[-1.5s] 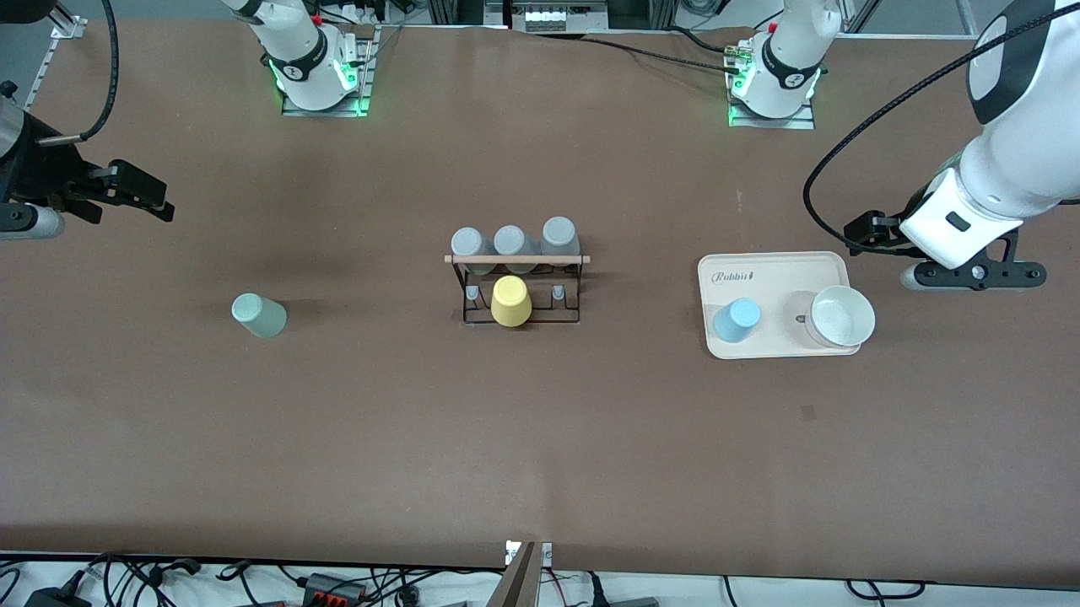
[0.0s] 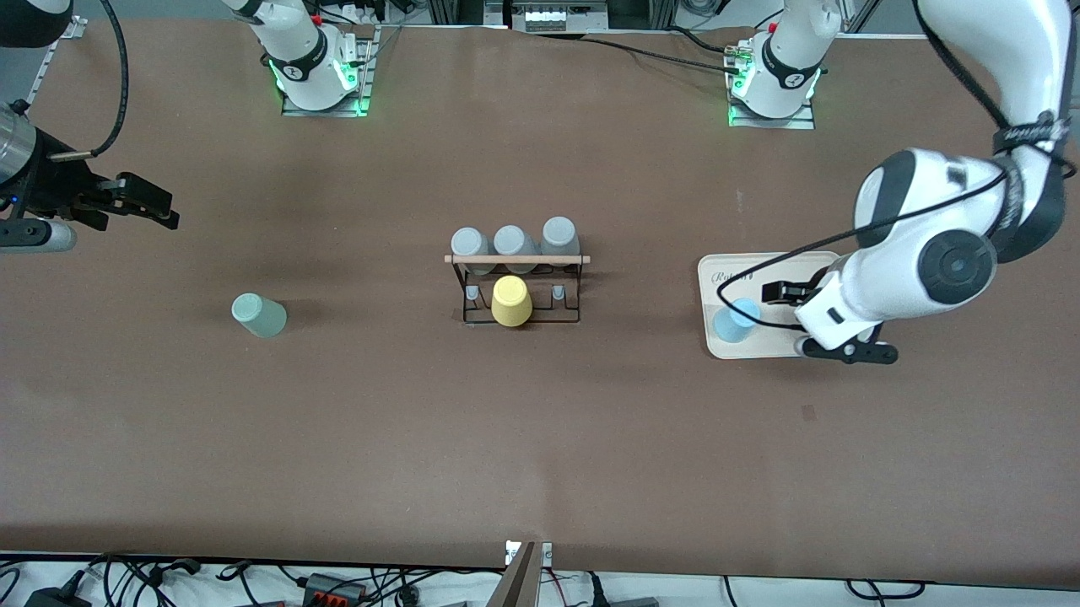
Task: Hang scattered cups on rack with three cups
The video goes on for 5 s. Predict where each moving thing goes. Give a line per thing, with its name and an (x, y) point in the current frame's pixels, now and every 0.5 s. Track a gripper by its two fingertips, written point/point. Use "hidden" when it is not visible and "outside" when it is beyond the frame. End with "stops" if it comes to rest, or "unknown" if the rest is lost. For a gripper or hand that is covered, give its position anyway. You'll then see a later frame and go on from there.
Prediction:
light blue cup: (736, 320) (736, 320) (736, 320) (736, 320) (736, 320) (735, 323) (709, 312) (662, 297) (619, 295) (576, 292) (566, 292)
robot's left gripper: (769, 299)/(823, 304) (740, 303)/(787, 308) (723, 300)/(769, 306) (721, 304)/(766, 309) (723, 308)/(758, 312) (726, 310)/(757, 314) (710, 300)/(743, 301) (635, 287)/(662, 273) (577, 290)/(602, 272) (561, 286)/(587, 270) (555, 288)/(581, 274)
robot's right gripper: (109, 224)/(173, 223) (117, 228)/(181, 227) (117, 228)/(180, 227) (116, 228)/(180, 227) (128, 236)/(189, 236) (172, 277)/(227, 277) (207, 307)/(257, 307) (230, 310)/(276, 310) (222, 307)/(267, 307) (235, 311)/(265, 310) (230, 316)/(264, 316)

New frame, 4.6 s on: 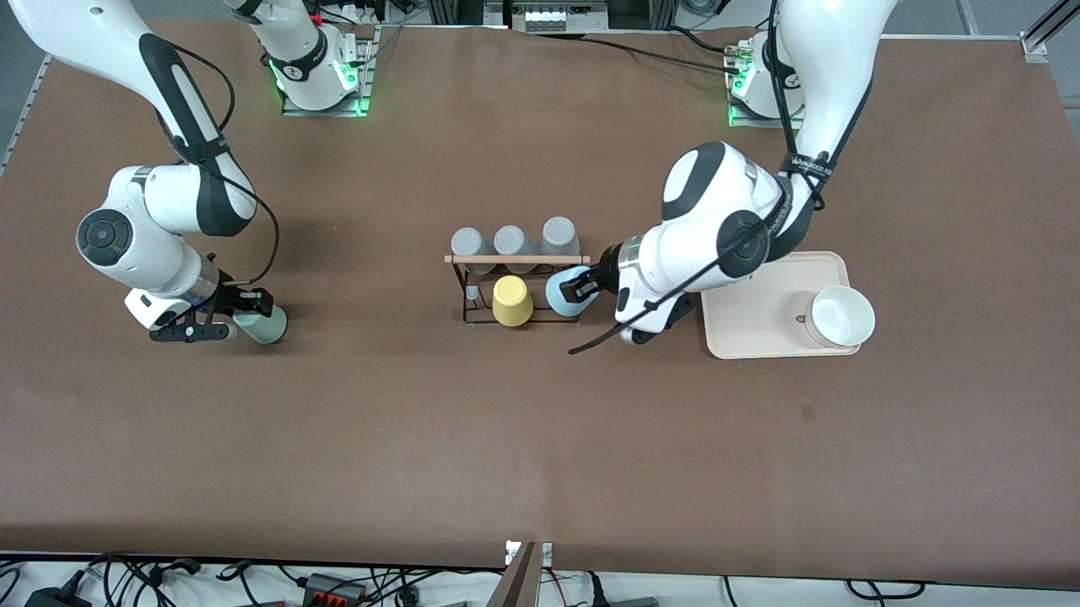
pale green cup: (260, 320) (263, 322) (338, 310) (416, 301) (460, 299) (469, 302) stops
robot's left gripper: (562, 287)/(588, 271) (554, 288)/(581, 274) (558, 301)/(599, 281) (738, 308)/(786, 289) (840, 278)/(903, 271) (855, 267)/(918, 260) (860, 253)/(925, 248) stops
robot's right gripper: (235, 313)/(265, 312) (232, 315)/(267, 315) (310, 296)/(347, 299) (397, 283)/(433, 289) (443, 275)/(478, 283) (450, 286)/(483, 293) (455, 290)/(488, 296) (443, 293)/(493, 302) (299, 311)/(355, 327) (119, 290)/(182, 302) (97, 225)/(162, 236)

